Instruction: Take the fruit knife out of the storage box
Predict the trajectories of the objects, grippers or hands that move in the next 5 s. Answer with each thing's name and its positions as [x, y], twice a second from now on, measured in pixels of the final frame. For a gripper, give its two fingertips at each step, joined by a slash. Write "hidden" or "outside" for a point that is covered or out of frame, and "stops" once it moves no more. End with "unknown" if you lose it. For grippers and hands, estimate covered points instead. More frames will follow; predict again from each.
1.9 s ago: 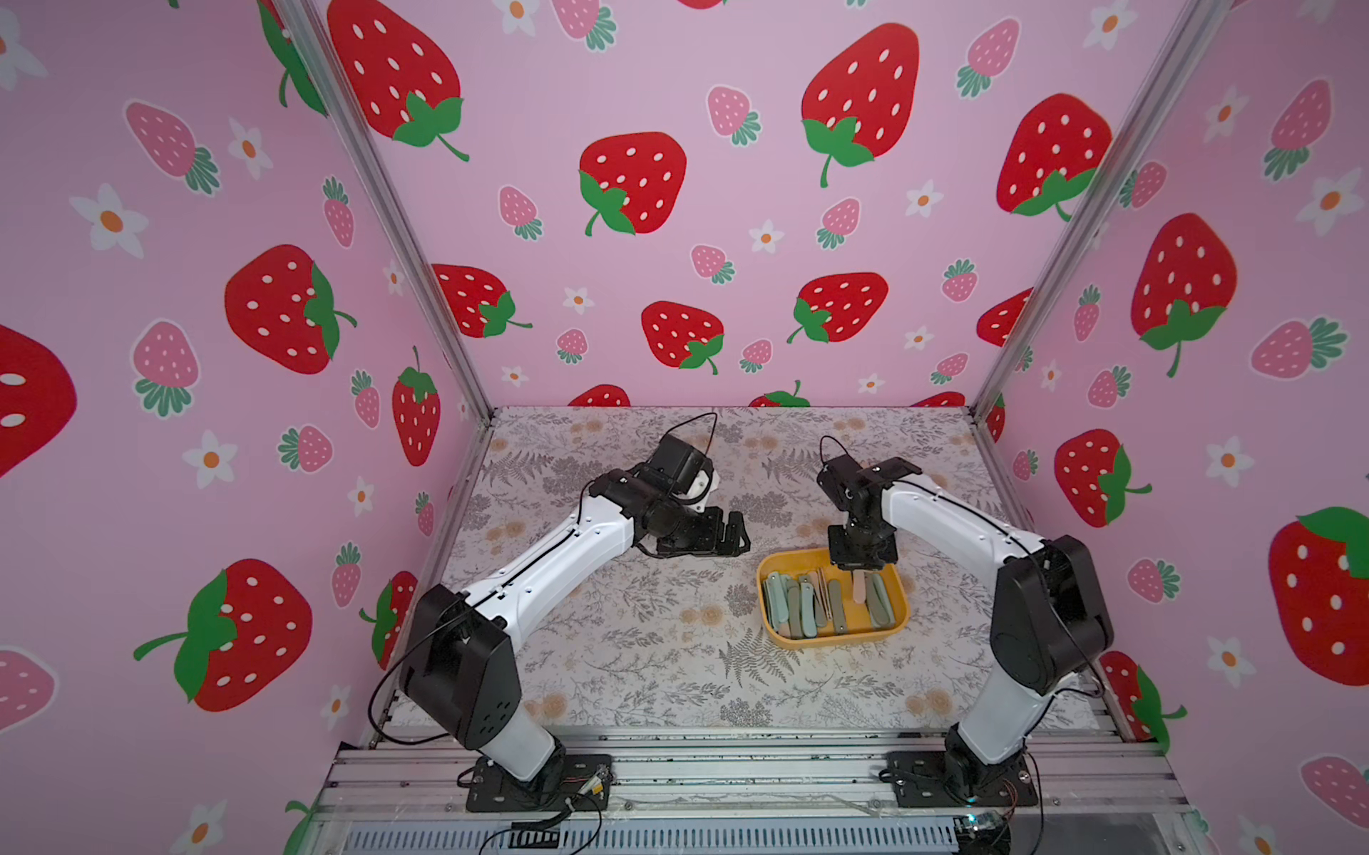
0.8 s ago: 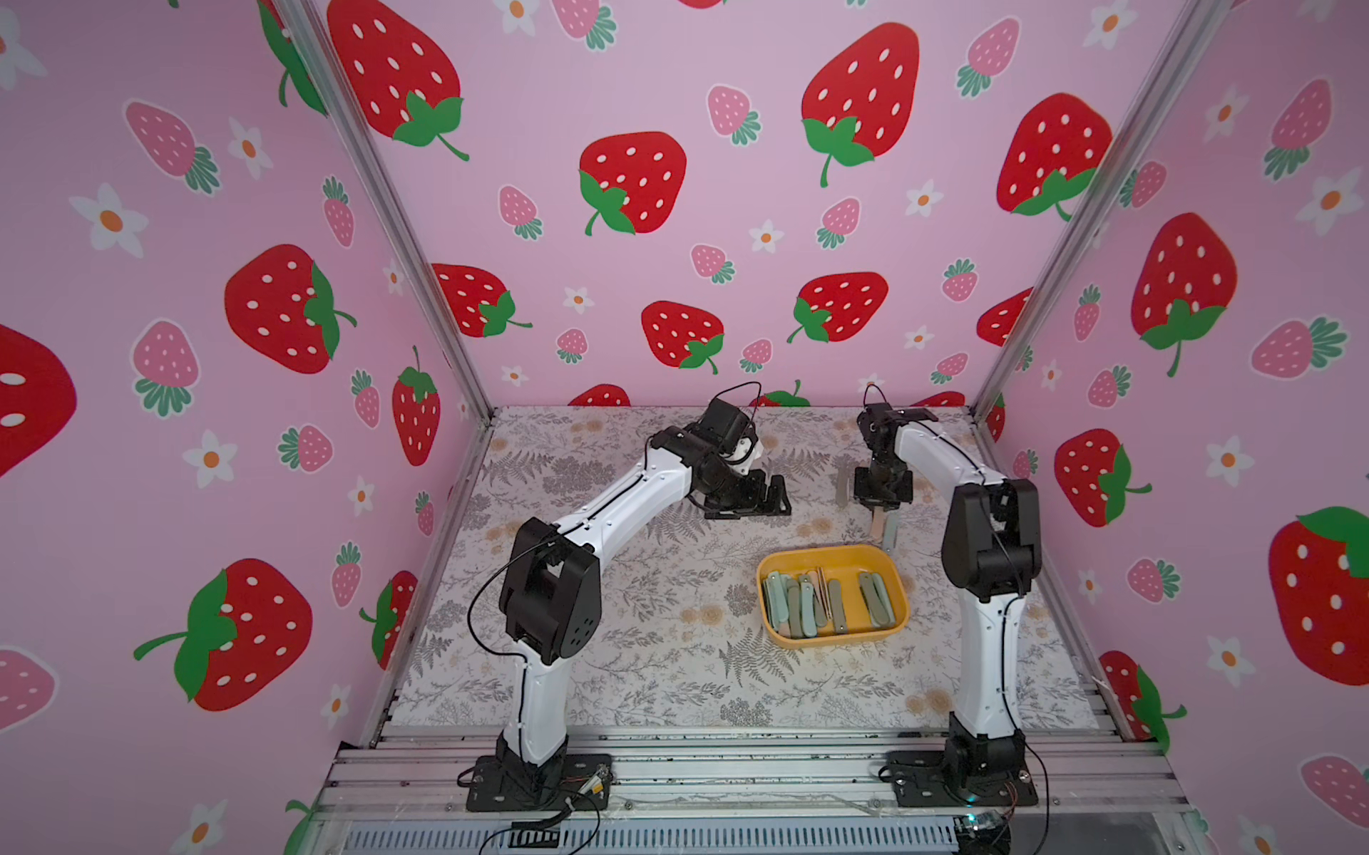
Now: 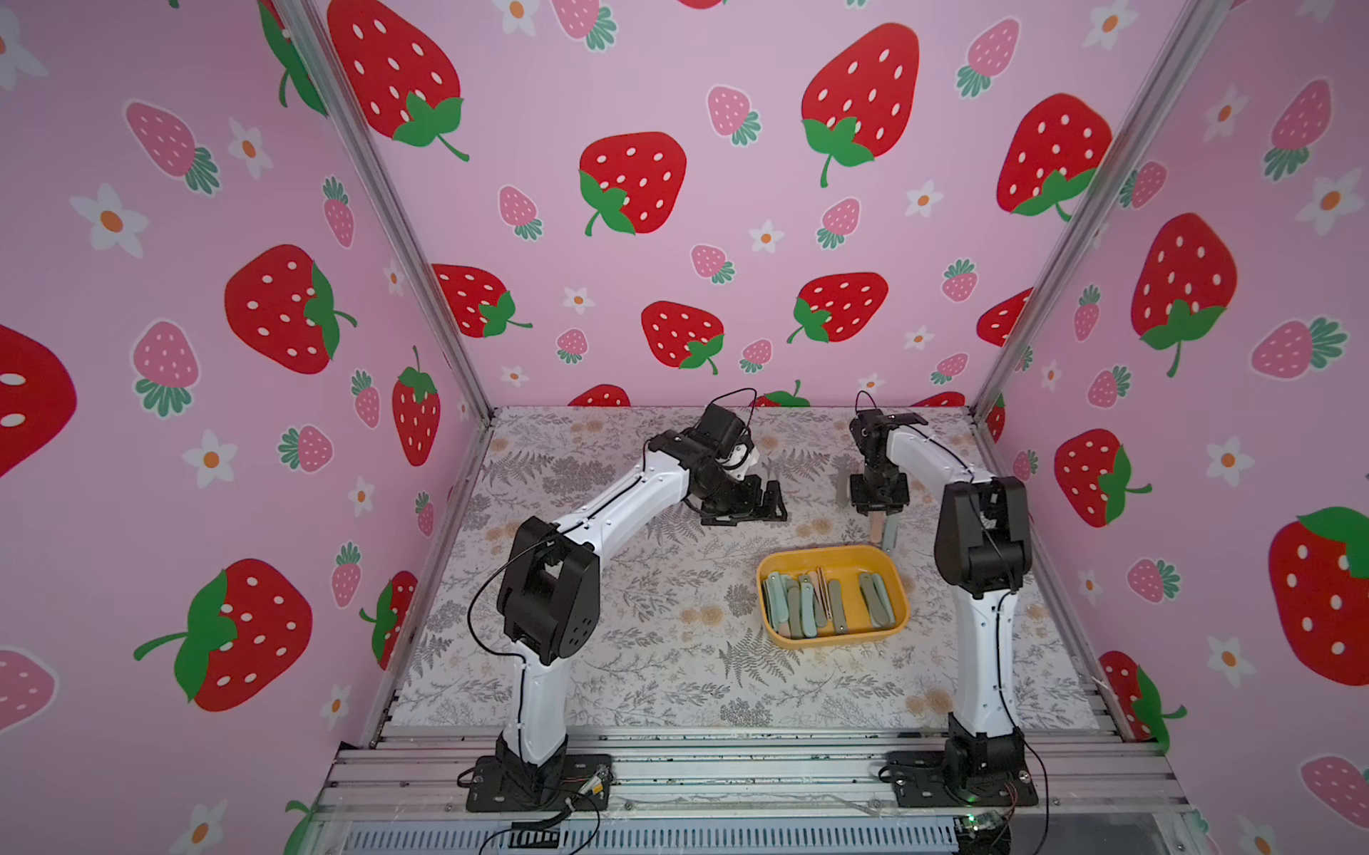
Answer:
olive green fruit knife: [836, 605] [836, 605] [836, 605] [838, 605] [842, 604] [847, 596] [855, 563] [863, 518] stops
robot's left gripper: [740, 522]/[787, 518] [719, 535]/[767, 534] [691, 571]/[741, 570] [685, 578]/[735, 576] [686, 578]/[737, 576] [697, 556]/[747, 553] [700, 552]/[750, 550] [725, 515]/[774, 512] [742, 506]/[789, 501] stops
robot's right gripper: [865, 514]/[884, 514] [847, 509]/[862, 508] [828, 588]/[841, 588] [824, 601]/[843, 601] [825, 600]/[834, 600] [837, 581]/[846, 581] [843, 561]/[853, 561] [854, 497]/[864, 498] [858, 501]/[867, 502] stops

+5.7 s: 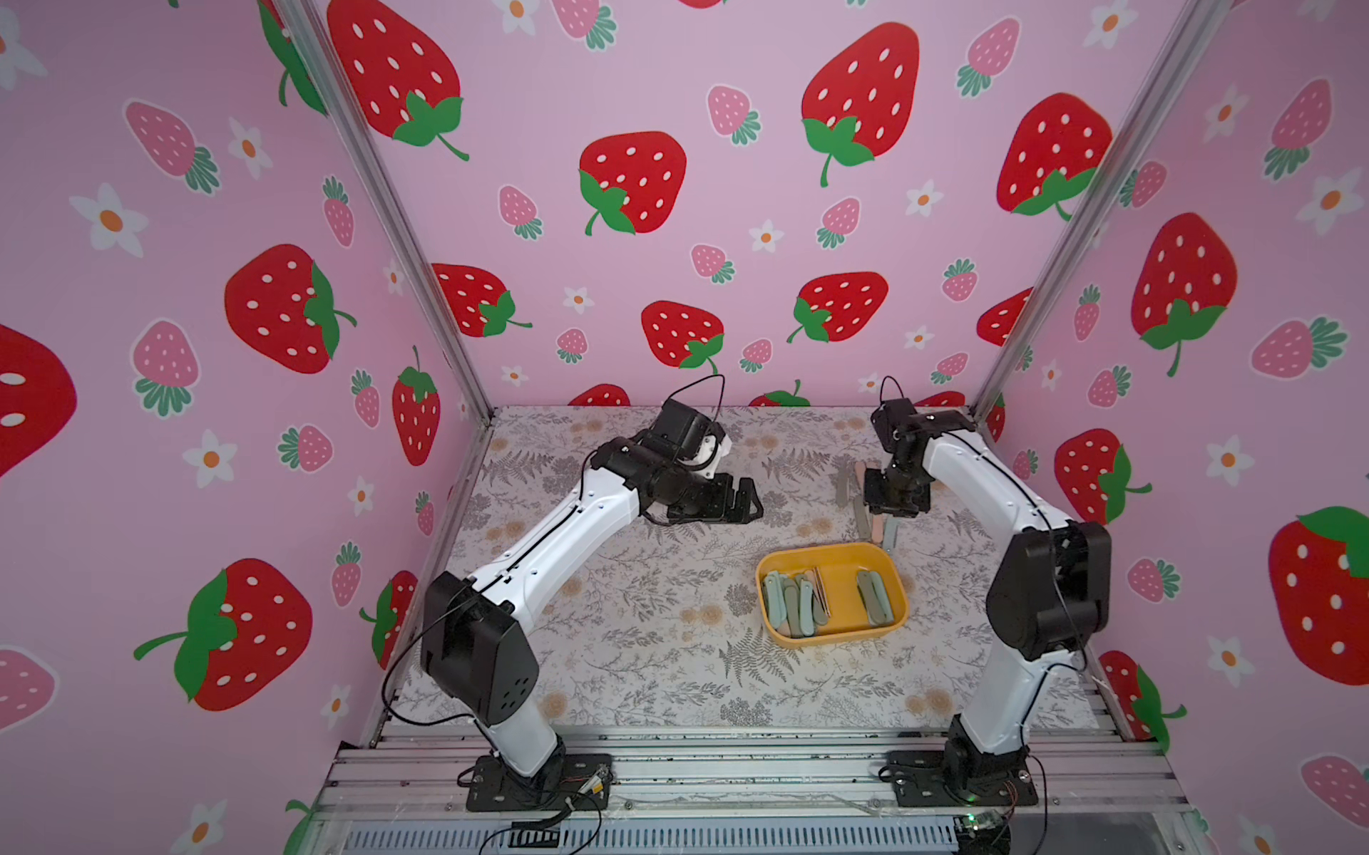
olive green fruit knife: [871, 598] [871, 598] [871, 598] [868, 598] [864, 598] [864, 599] [862, 601] [875, 574] [889, 546] [909, 546] [907, 538]
robot's left gripper: [713, 515]/[763, 514] [682, 573]/[733, 571] [683, 571]/[734, 568] [686, 575]/[736, 572] [688, 574]/[738, 571] [689, 573]/[739, 571] [688, 573]/[739, 572] [696, 558]/[746, 557] [723, 536]/[773, 535] [769, 520]/[817, 519] [776, 526]/[822, 524]
robot's right gripper: [871, 510]/[887, 512] [857, 594]/[874, 595] [856, 603]/[873, 604] [860, 598]/[867, 599] [857, 583]/[864, 583] [851, 594]/[866, 594] [841, 595]/[850, 596] [850, 572]/[860, 573] [871, 538]/[882, 539] [906, 539]/[916, 541] [900, 540]/[910, 542]

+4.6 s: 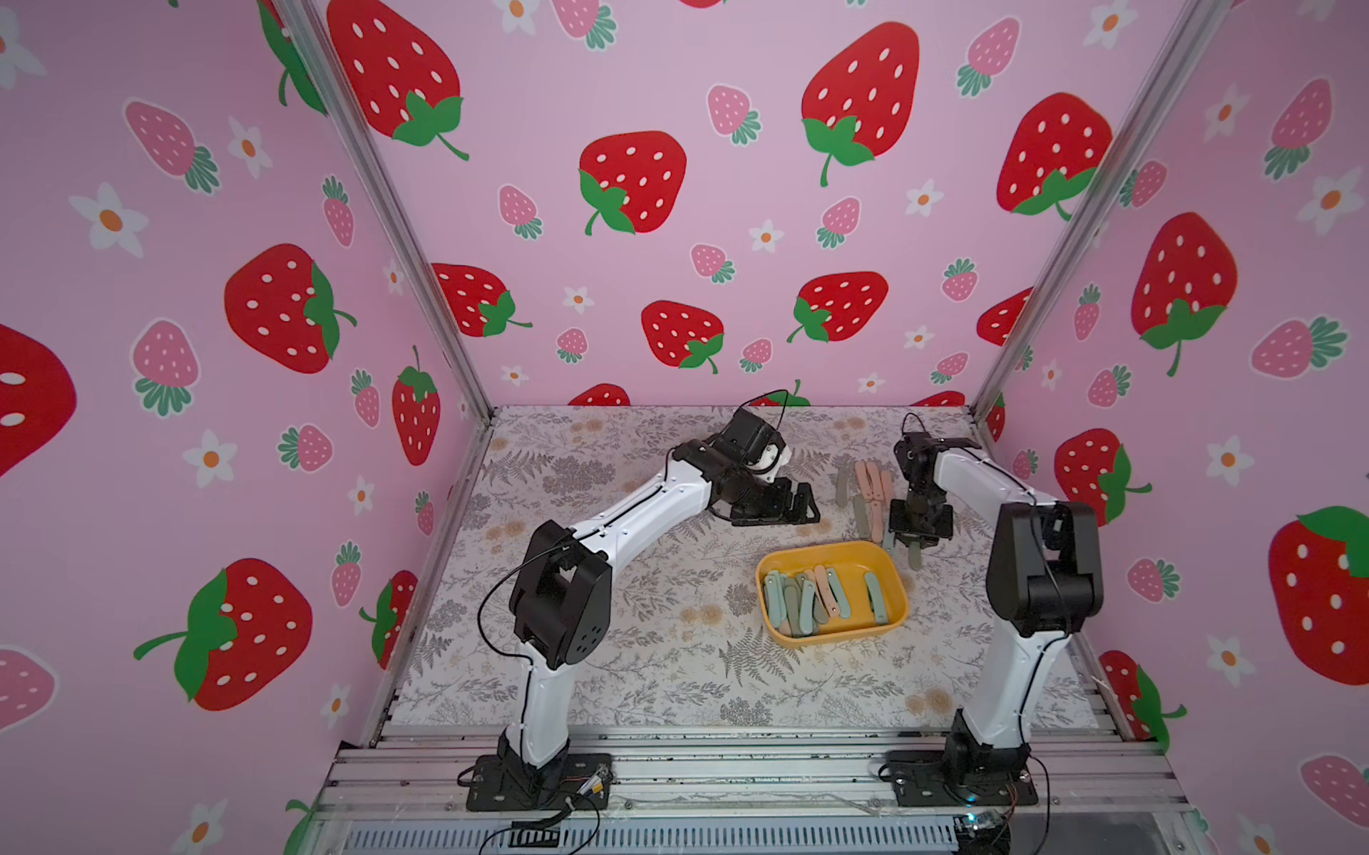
mint green fruit knife: [839, 594] [839, 594] [839, 594] [840, 594] [845, 595] [850, 596] [849, 596] [847, 591] [861, 558] [855, 511] [843, 517]
robot's left gripper: [773, 522]/[820, 520] [774, 532]/[819, 529] [772, 537]/[818, 533] [763, 539]/[810, 537] [719, 571]/[768, 573] [704, 580]/[755, 582] [704, 582]/[755, 583] [714, 569]/[764, 571] [730, 545]/[780, 547] [745, 505]/[792, 503] [733, 509]/[778, 504]
robot's right gripper: [906, 545]/[916, 547] [899, 537]/[909, 539] [893, 527]/[909, 530] [893, 508]/[911, 511] [828, 568]/[846, 568] [829, 597]/[847, 596] [826, 595]/[837, 596] [838, 594]/[849, 595] [850, 556]/[861, 557] [848, 494]/[858, 495] [836, 523]/[845, 524]

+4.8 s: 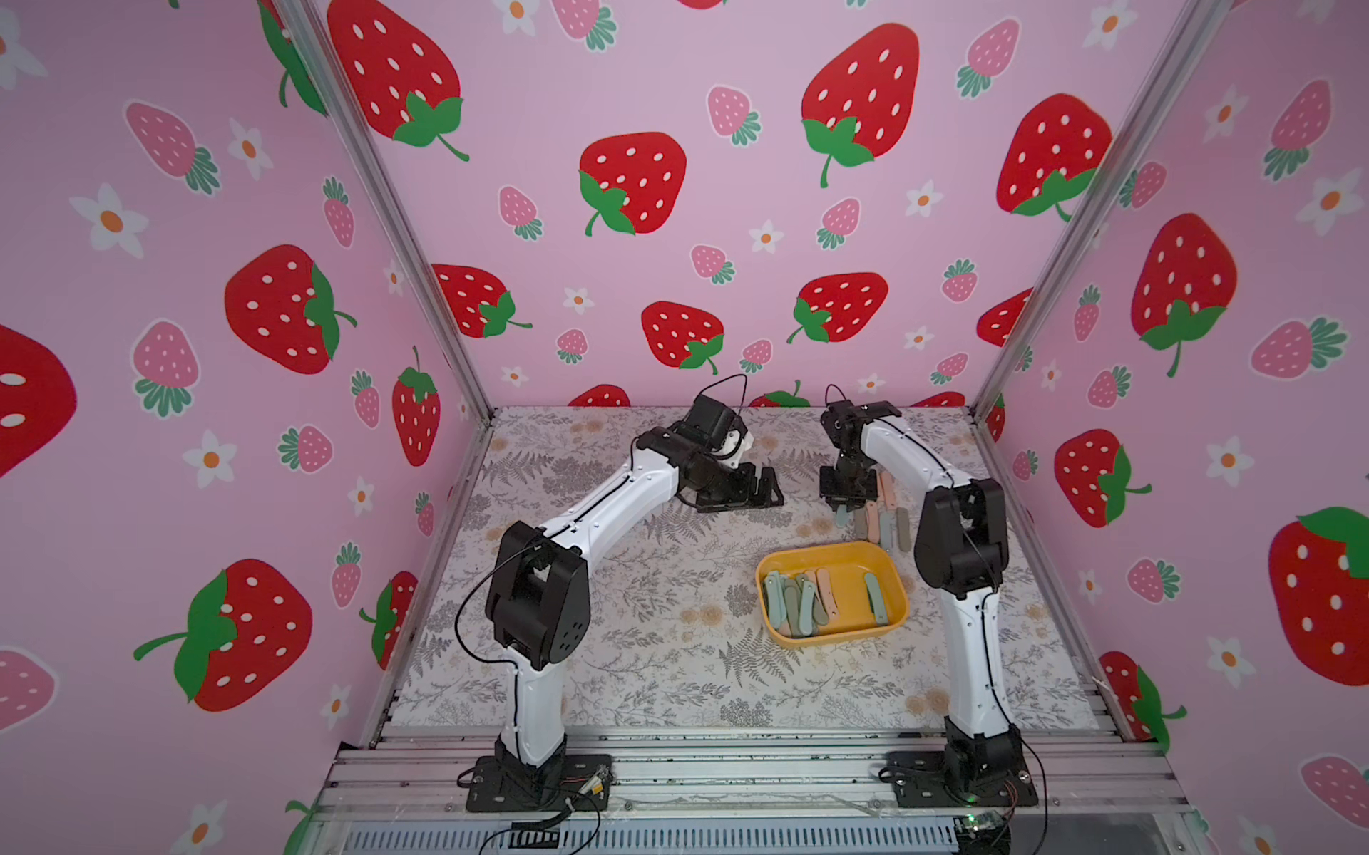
pink fruit knife: [826, 592] [826, 592] [826, 592] [827, 592] [836, 594] [841, 596] [847, 586] [848, 548] [844, 504] [826, 504] [828, 517]
robot's left gripper: [737, 506]/[783, 502] [733, 512]/[778, 507] [724, 522]/[769, 517] [701, 550]/[747, 546] [690, 567]/[738, 564] [688, 571]/[736, 567] [696, 556]/[744, 552] [711, 541]/[759, 537] [736, 486]/[781, 477] [733, 491]/[777, 480] [731, 497]/[774, 486]
robot's right gripper: [836, 508]/[845, 509] [836, 531]/[846, 532] [844, 501]/[862, 503] [820, 565]/[838, 564] [819, 599]/[838, 598] [817, 599]/[825, 599] [834, 589]/[842, 589] [842, 564]/[850, 564] [836, 488]/[844, 489] [822, 498]/[829, 499] [821, 517]/[830, 518]

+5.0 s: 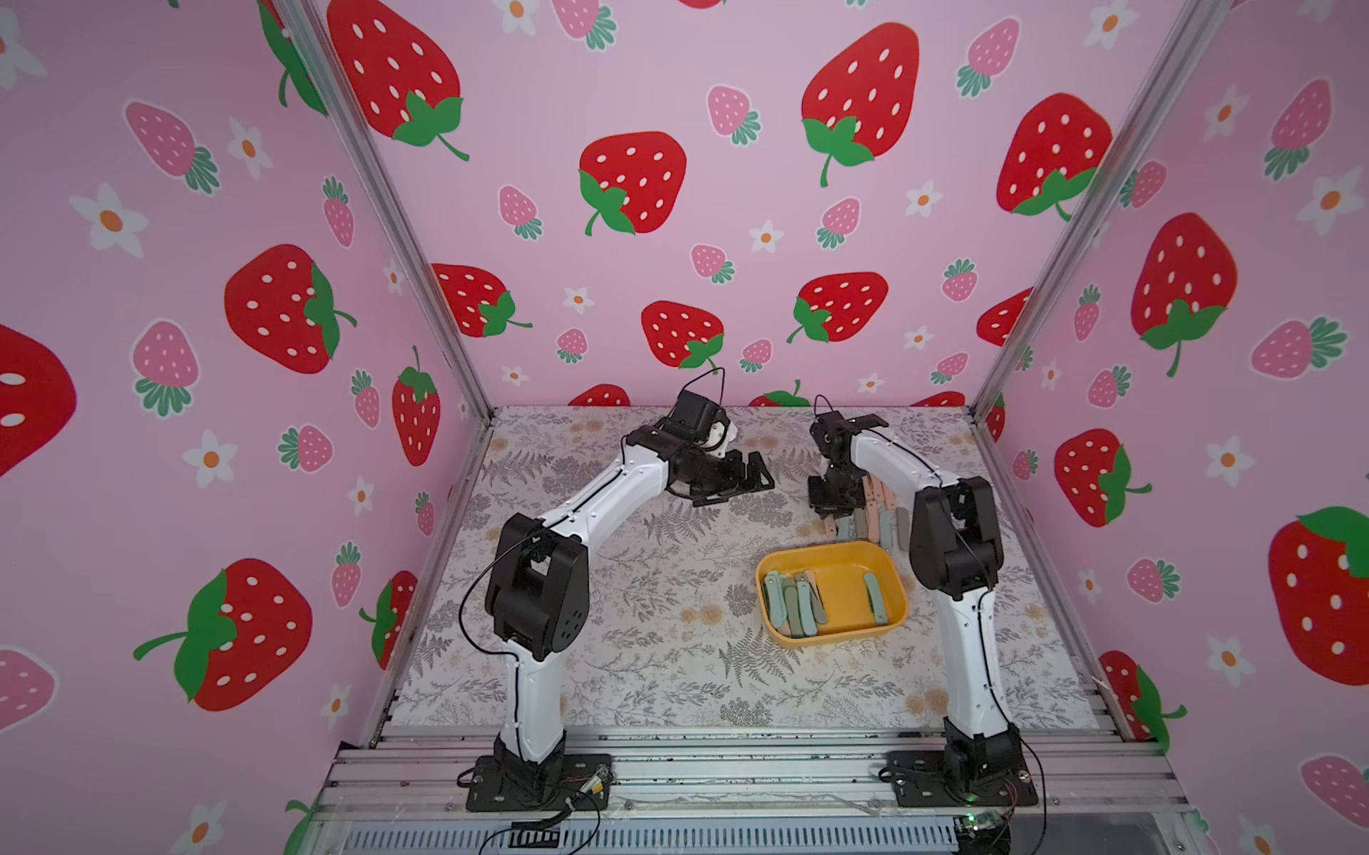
robot's left gripper: [731, 497]/[774, 486] [725, 507]/[768, 495] [705, 524]/[751, 515] [688, 556]/[736, 550] [685, 563]/[733, 557] [685, 564]/[733, 557] [687, 564]/[735, 557] [700, 537]/[748, 530] stops
robot's right gripper: [821, 517]/[830, 518] [822, 515]/[841, 516] [819, 535]/[838, 535] [805, 598]/[823, 596] [802, 601]/[815, 600] [809, 602]/[818, 600] [824, 587]/[833, 586] [830, 560]/[835, 560] [826, 597]/[839, 595] stops

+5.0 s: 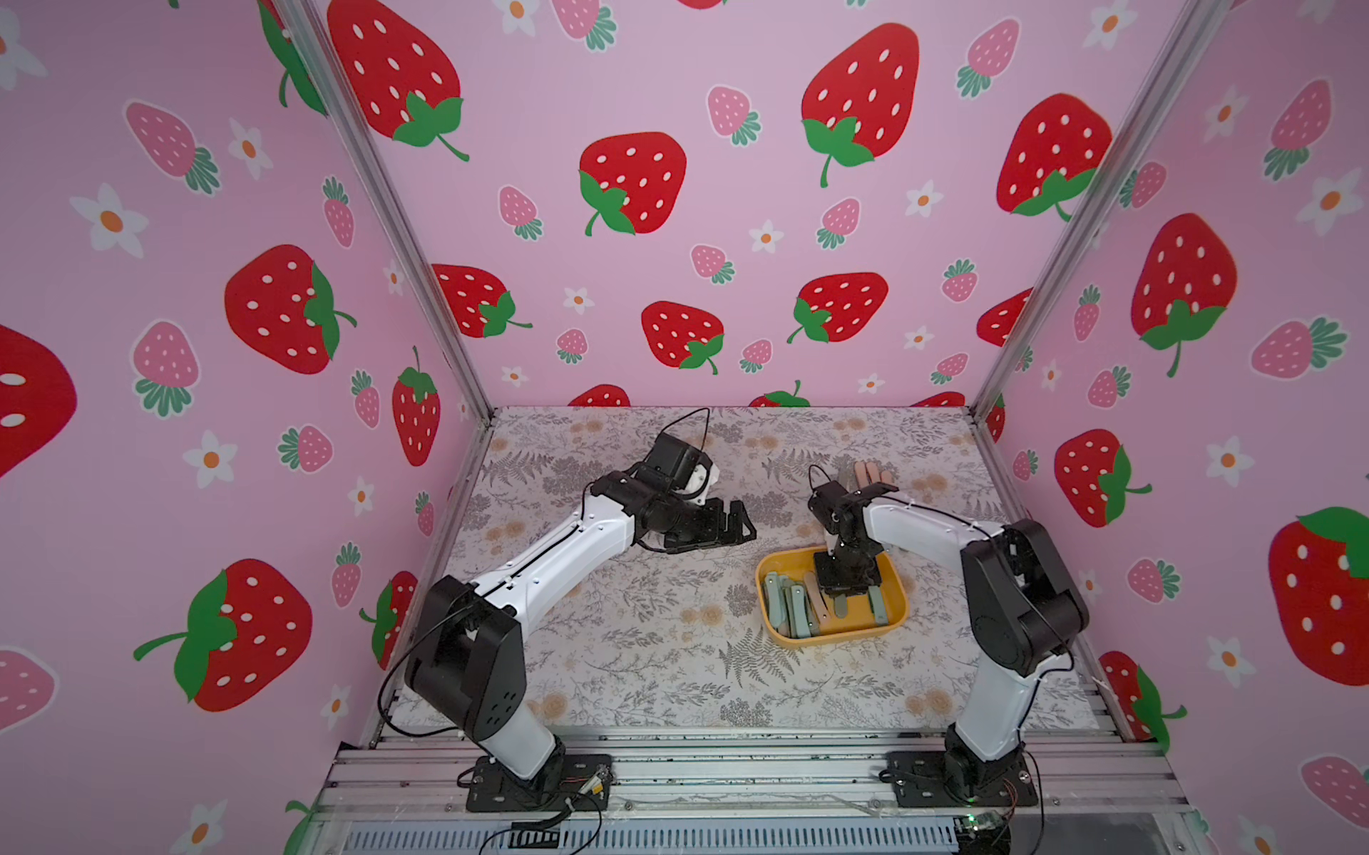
olive green fruit knife: [841, 596] [866, 579] [910, 578] stops
pink fruit knife: [817, 594] [817, 594] [817, 594] [815, 594] [812, 594] [811, 594] [811, 594] [812, 594] [817, 594] [830, 588] [849, 571]
robot's left gripper: [708, 543]/[755, 536] [738, 537]/[787, 534] [770, 524]/[819, 523] [767, 535]/[816, 536] [765, 538]/[814, 540] [754, 540]/[803, 543] [710, 564]/[759, 566] [702, 560]/[751, 561] [699, 558]/[746, 556] [702, 549]/[748, 546] [718, 523]/[765, 519]
robot's right gripper: [834, 596]/[843, 596] [858, 575]/[869, 575] [912, 569]/[922, 570] [910, 591]/[920, 592] [903, 582]/[923, 584] [895, 557]/[914, 559] [820, 586]/[838, 585] [803, 598]/[821, 596] [808, 601]/[818, 600] [828, 587]/[838, 586] [843, 545]/[854, 545]

